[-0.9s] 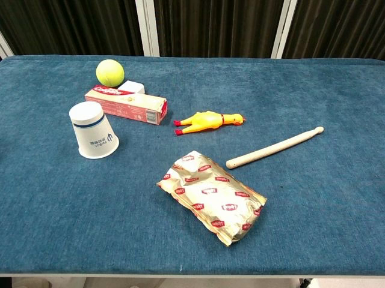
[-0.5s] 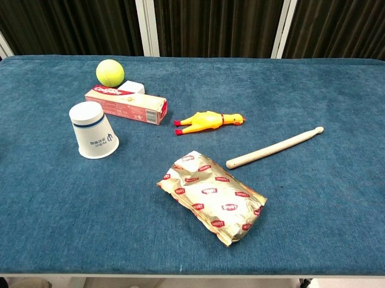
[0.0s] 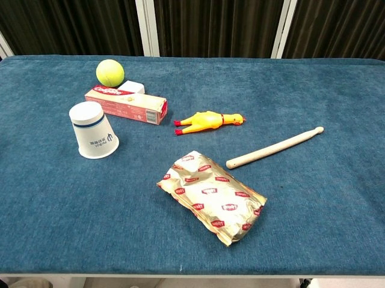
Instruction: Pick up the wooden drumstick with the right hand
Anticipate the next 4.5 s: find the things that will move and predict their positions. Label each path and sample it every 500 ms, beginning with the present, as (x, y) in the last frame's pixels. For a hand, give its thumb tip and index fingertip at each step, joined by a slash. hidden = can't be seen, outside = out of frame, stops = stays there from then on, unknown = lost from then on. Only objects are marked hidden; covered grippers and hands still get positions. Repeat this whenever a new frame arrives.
wooden drumstick: (275, 148) (275, 148) (275, 148) (275, 148) (275, 148) (275, 149) (274, 149) (270, 150) (267, 145) (265, 133)
five-fingered robot hand: outside (341, 152)/(301, 109) (308, 152)/(283, 128) (287, 150)/(271, 136) (281, 152)/(267, 139) (278, 155)/(269, 144) (273, 156)/(268, 147) (267, 157)/(265, 148) (263, 152)/(261, 144) (256, 140)/(254, 131)

